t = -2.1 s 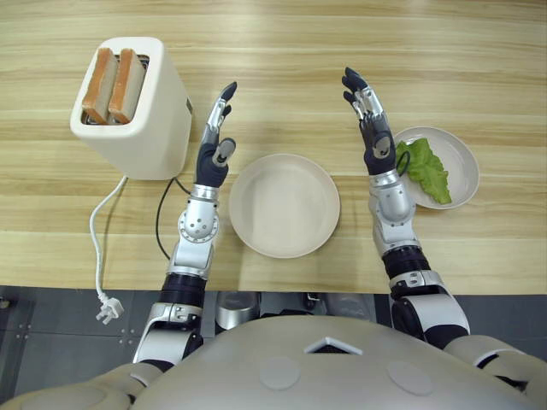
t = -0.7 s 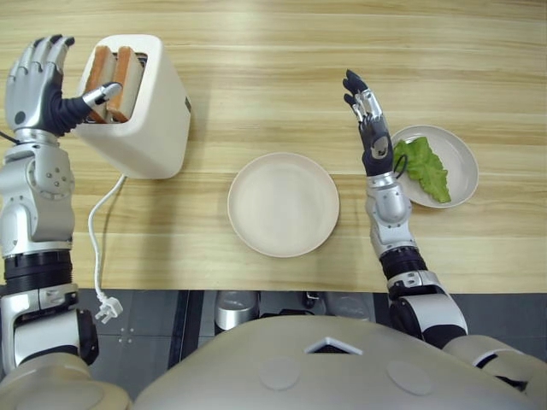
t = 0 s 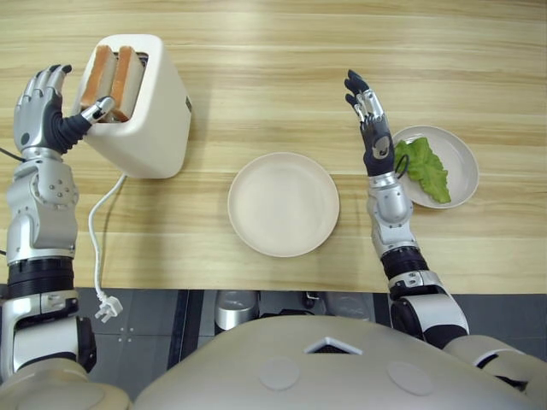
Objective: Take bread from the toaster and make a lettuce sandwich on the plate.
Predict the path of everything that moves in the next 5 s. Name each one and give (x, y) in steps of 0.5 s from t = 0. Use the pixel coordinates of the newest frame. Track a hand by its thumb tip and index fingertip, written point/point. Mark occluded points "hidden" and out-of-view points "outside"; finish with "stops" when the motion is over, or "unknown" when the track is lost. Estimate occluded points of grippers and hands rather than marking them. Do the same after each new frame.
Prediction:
slice of white bread: (102, 85) (102, 83) (105, 83) (104, 74) (164, 95) (239, 122) (285, 196) (291, 202) stops
green lettuce leaf: (423, 167) (423, 167) (423, 167) (425, 170) (425, 170) (425, 170) (424, 168) (424, 168) (423, 167) (421, 164) (422, 156)
left robot hand: (111, 101)/(69, 67) (103, 101)/(87, 84) (111, 108)/(91, 85) (100, 93)/(86, 73) (151, 88)/(136, 71) (217, 85)/(200, 70) (273, 172)/(263, 161) (286, 173)/(277, 154) (226, 138)/(221, 108) (227, 134)/(225, 101) (225, 135)/(223, 103)
right robot hand: (383, 145)/(350, 71) (382, 145)/(350, 71) (380, 144)/(349, 71) (376, 144)/(346, 73) (415, 132)/(397, 54) (465, 117)/(461, 31) (482, 120)/(491, 50) (453, 133)/(470, 67) (419, 165)/(442, 117) (413, 178)/(432, 140) (429, 175)/(437, 151)

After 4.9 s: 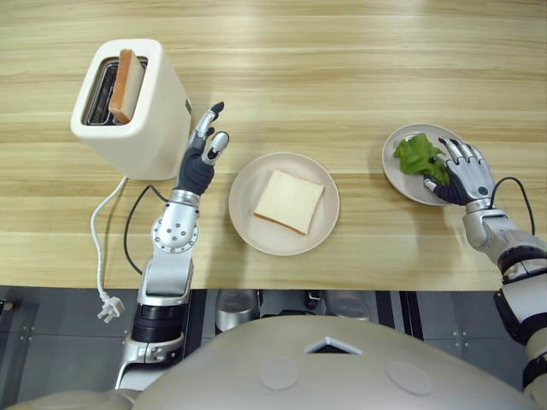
green lettuce leaf: (422, 159) (421, 144) (351, 163) (281, 182) (272, 190) stops
left robot hand: (225, 135)/(223, 103) (227, 133)/(224, 103) (130, 75)/(124, 54) (34, 17)/(24, 4) (7, 20)/(2, 1) (67, 50)/(49, 17) (107, 74)/(78, 43) (112, 79)/(79, 49) stops
right robot hand: (426, 181)/(437, 155) (438, 149)/(439, 132) (366, 163)/(363, 148) (294, 177)/(286, 164) (306, 200)/(288, 138) (302, 200)/(288, 138) (282, 206)/(272, 163) (283, 200)/(278, 182) (282, 200)/(275, 181) (283, 214)/(275, 194) (281, 216)/(273, 198)

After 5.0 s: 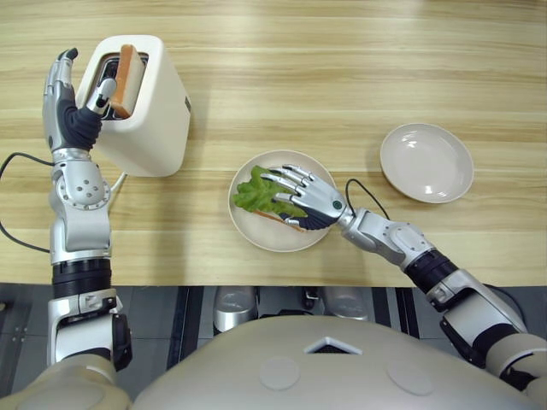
slice of white bread: (129, 83) (129, 83) (129, 83) (129, 83) (129, 83) (129, 83) (129, 83) (130, 83) (133, 82) (130, 73) (124, 58)
green lettuce leaf: (269, 193) (269, 193) (269, 194) (269, 194) (270, 195) (278, 192) (282, 193) (286, 193) stops
left robot hand: (111, 81)/(76, 50) (111, 81)/(76, 50) (112, 82)/(78, 51) (112, 83)/(79, 51) (114, 87)/(81, 56) (113, 86)/(80, 55) (110, 82)/(76, 50) (113, 78)/(78, 48) (131, 80)/(101, 62) (123, 69)/(105, 57) (107, 36)/(92, 28)
right robot hand: (281, 216)/(273, 198) (282, 216)/(274, 199) (281, 218)/(273, 202) (282, 216)/(275, 202) (289, 206)/(282, 198) (298, 200)/(292, 181) (304, 199)/(295, 155) (309, 195)/(298, 130) (308, 186)/(300, 118) stops

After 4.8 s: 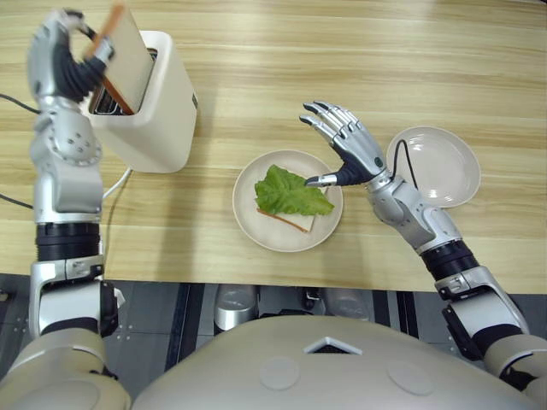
slice of white bread: (291, 199) (291, 199) (291, 199) (291, 199) (291, 199) (291, 199) (293, 199) (295, 199) (302, 185) (309, 175) (313, 167)
slice of white bread: (122, 60) (126, 56) (159, 73) (285, 170) (285, 169) (291, 190) (293, 191) (294, 191) (302, 176) (310, 164) (314, 156)
green lettuce leaf: (290, 193) (290, 193) (290, 193) (290, 193) (290, 193) (291, 194) (292, 194) (294, 194) (303, 180) (311, 170) (315, 162)
round beige plate: (287, 201) (287, 201) (287, 201) (287, 201) (287, 201) (288, 201) (288, 200) (289, 198) (298, 183) (306, 172) (311, 163)
left robot hand: (108, 43)/(92, 34) (106, 25)/(91, 19) (137, 31)/(124, 26) (279, 134)/(273, 128) (291, 128)/(288, 125) (299, 153)/(296, 149) (272, 104)/(269, 95) (246, 56)/(242, 41) (260, 103)/(262, 90) (276, 163)/(283, 154) (281, 187)/(289, 179)
right robot hand: (305, 183)/(300, 117) (305, 182)/(300, 117) (311, 187)/(305, 117) (338, 218)/(316, 124) (331, 247)/(293, 172) (320, 262)/(279, 198) (315, 256)/(281, 201) (311, 251)/(283, 204) (311, 230)/(291, 185) (326, 197)/(315, 165) (344, 176)/(338, 165)

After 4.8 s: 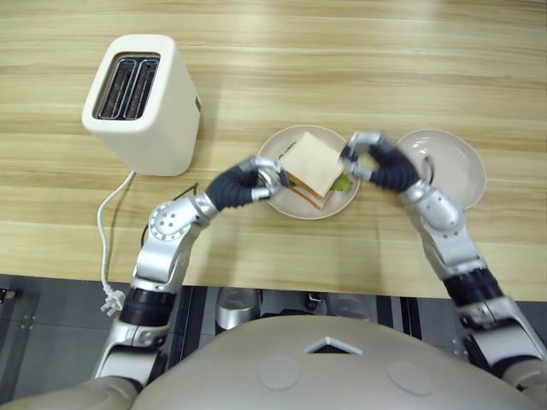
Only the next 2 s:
slice of white bread: (311, 175) (317, 155) (323, 132) (328, 107) (328, 107)
slice of white bread: (312, 164) (318, 143) (324, 120) (329, 94) (329, 96)
green lettuce leaf: (313, 170) (318, 150) (323, 127) (328, 102) (328, 102)
round beige plate: (309, 172) (315, 150) (321, 126) (327, 100) (327, 102)
left robot hand: (277, 190)/(286, 182) (287, 183)/(293, 175) (294, 173)/(297, 164) (281, 154)/(287, 132) (242, 150)/(267, 97)
right robot hand: (349, 168)/(343, 157) (337, 187)/(330, 177) (324, 195)/(317, 185) (326, 165)/(316, 136) (399, 147)/(360, 65)

